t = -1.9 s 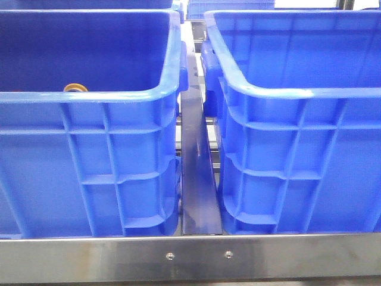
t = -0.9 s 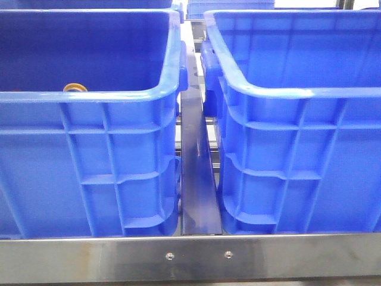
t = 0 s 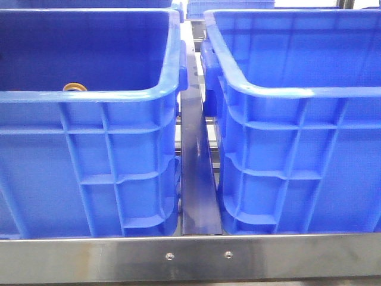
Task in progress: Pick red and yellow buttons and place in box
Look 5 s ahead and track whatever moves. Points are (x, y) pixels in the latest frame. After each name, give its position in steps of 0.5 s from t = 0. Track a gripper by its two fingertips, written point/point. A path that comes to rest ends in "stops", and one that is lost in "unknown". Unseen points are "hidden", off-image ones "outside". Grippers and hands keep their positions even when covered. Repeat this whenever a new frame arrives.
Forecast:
red push button: (8, 107) hidden hidden hidden hidden hidden (18, 55) (56, 25) (111, 0) (138, 0) (138, 0)
left gripper: outside (0, 112)/(17, 111) (0, 116)/(17, 115) (0, 120)/(18, 119) (0, 111)/(17, 110) (0, 84)/(15, 81) (5, 59)/(22, 55) (13, 45)/(36, 41) outside outside outside

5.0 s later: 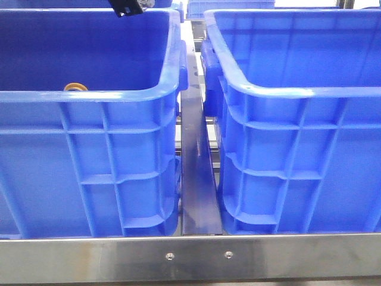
red push button: (138, 0) (138, 0) (138, 0) (138, 0) (137, 0) (135, 0) (142, 0) (165, 3) (239, 4) (298, 30) (310, 76)

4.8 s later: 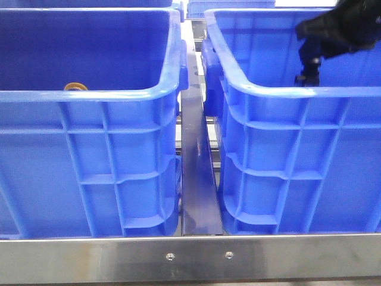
red push button: (309, 69) (311, 87) (311, 95) stops
yellow push button: (70, 105) (70, 105) (70, 105) (70, 105) (70, 105) (70, 105) (71, 105) (72, 105) (74, 105) (78, 54) (150, 6)
left gripper: outside outside outside outside outside outside (15, 74)/(73, 72) (36, 92)/(77, 90) (57, 110)/(81, 108) (63, 58)/(87, 56) outside
right gripper: (301, 56)/(316, 58) (296, 70)/(324, 69) (296, 60)/(330, 58) (321, 24)/(358, 21) outside outside outside outside outside outside outside

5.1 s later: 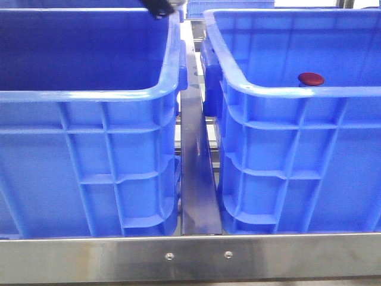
yellow push button: (167, 0) (177, 2) (186, 4) (194, 6) hidden hidden hidden (380, 38) (378, 69) (373, 89) hidden
left gripper: outside outside outside (178, 1)/(198, 0) (171, 5)/(190, 0) (163, 9)/(183, 0) (160, 10)/(179, 0) (162, 7)/(181, 0) (164, 5)/(182, 0) stops
right gripper: outside outside outside (231, 2)/(229, 0) outside outside outside outside (368, 45)/(380, 47) (355, 74)/(376, 74) (349, 71)/(380, 71)

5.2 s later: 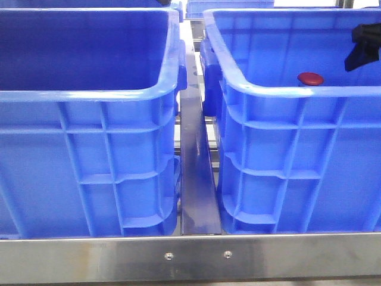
left gripper: (164, 5)/(182, 0) (151, 2)/(170, 0) (88, 6)/(115, 0) (18, 9)/(49, 0) outside outside outside outside outside outside outside
right gripper: (346, 70)/(380, 70) (371, 35)/(380, 34) outside outside outside outside outside outside outside outside outside

